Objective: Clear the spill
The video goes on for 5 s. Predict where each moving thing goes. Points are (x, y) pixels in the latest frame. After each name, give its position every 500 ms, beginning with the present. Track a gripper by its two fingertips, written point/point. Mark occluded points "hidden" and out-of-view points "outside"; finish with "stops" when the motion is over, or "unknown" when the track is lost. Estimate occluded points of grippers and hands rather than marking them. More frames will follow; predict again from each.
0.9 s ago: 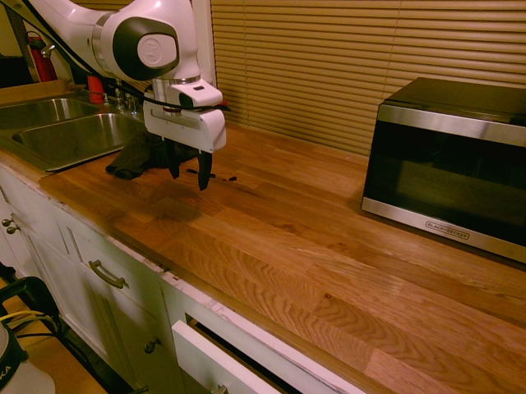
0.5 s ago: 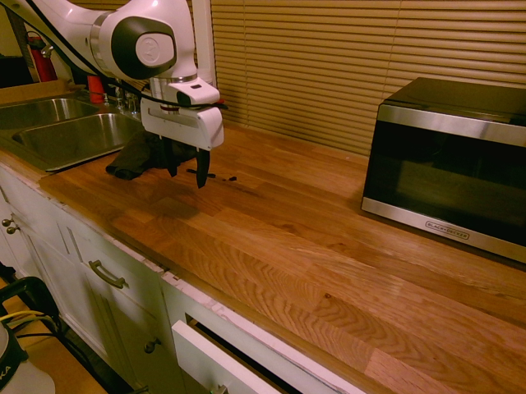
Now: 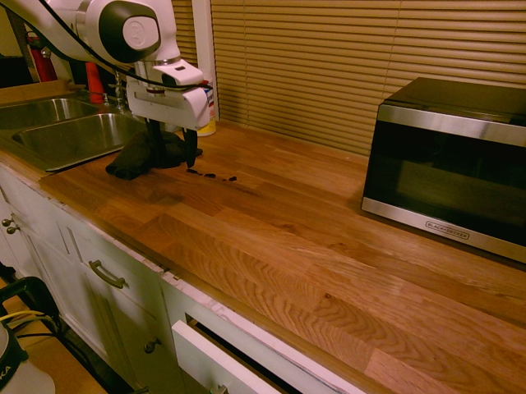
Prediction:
dark cloth: (152, 154) (152, 154) (152, 154) (152, 154) (152, 154) (152, 154) (153, 154) (164, 156) (184, 160) (218, 168) (252, 176)
robot gripper: (159, 158)/(190, 167) (139, 141)/(165, 150) (129, 132)/(154, 141) (128, 133)/(152, 141) (131, 140)/(155, 147) (136, 145)/(157, 151) (141, 146)/(155, 150) (158, 147)/(171, 150) (182, 149)/(195, 152) (220, 154)/(233, 157) (256, 162)/(270, 165)

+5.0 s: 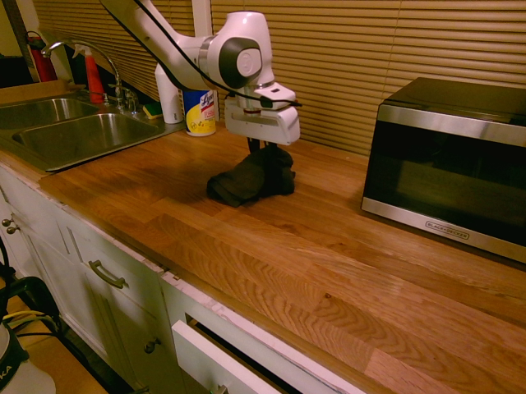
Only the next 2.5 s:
dark cloth: (252, 176) (263, 179) (235, 170) (191, 163) (160, 158) (151, 154)
robot gripper: (256, 162)/(270, 165) (261, 162)/(276, 166) (221, 153)/(235, 156) (175, 147)/(189, 149) (144, 143)/(157, 144) (137, 139)/(149, 141)

